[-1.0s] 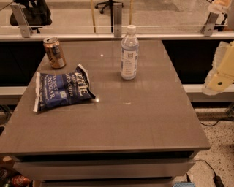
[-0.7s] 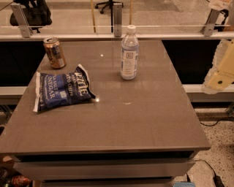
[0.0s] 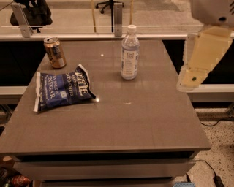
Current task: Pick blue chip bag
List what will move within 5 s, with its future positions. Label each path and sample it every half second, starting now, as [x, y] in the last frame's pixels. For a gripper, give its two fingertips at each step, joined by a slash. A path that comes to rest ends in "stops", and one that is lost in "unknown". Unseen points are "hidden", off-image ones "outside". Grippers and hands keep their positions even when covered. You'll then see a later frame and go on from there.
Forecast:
robot gripper with yellow fingers: [185, 88]/[178, 0] [177, 89]/[164, 0] [176, 89]/[163, 0] [176, 89]/[163, 0] [176, 89]/[163, 0] [168, 87]/[156, 1] [143, 80]/[133, 3] [130, 80]/[122, 10] [121, 82]/[114, 20] [110, 86]/[105, 31] [102, 90]/[98, 40]

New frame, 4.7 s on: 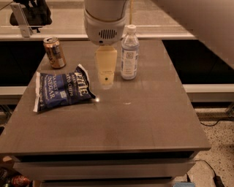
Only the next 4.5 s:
blue chip bag: [63, 89] [63, 89] [63, 89] [63, 89] [63, 90] [62, 92] [61, 90] [59, 84] [55, 77] [52, 72]
robot gripper with yellow fingers: [106, 87]/[102, 34] [100, 91]/[96, 43] [94, 95]/[90, 51] [87, 100]/[83, 60] [80, 102]/[77, 70] [74, 100]/[72, 80] [73, 94]/[71, 82] [71, 87]/[69, 77] [68, 79]/[66, 69] [66, 74]/[64, 64]

